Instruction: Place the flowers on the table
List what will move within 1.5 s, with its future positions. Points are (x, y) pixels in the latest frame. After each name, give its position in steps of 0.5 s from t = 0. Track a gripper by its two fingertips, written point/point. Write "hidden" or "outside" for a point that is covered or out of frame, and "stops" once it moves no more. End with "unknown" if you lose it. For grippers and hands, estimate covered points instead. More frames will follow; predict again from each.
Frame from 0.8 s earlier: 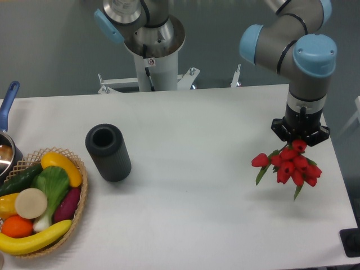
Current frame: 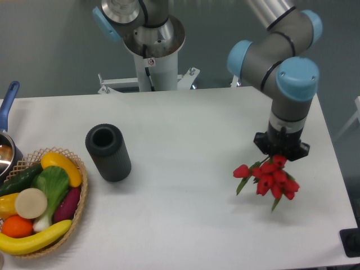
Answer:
red tulip bouquet: (270, 174) (247, 186) (238, 192) (238, 192)
black robot gripper: (276, 159)/(284, 161) (250, 168)/(270, 175) (242, 166)/(278, 177) (249, 162)/(286, 171)

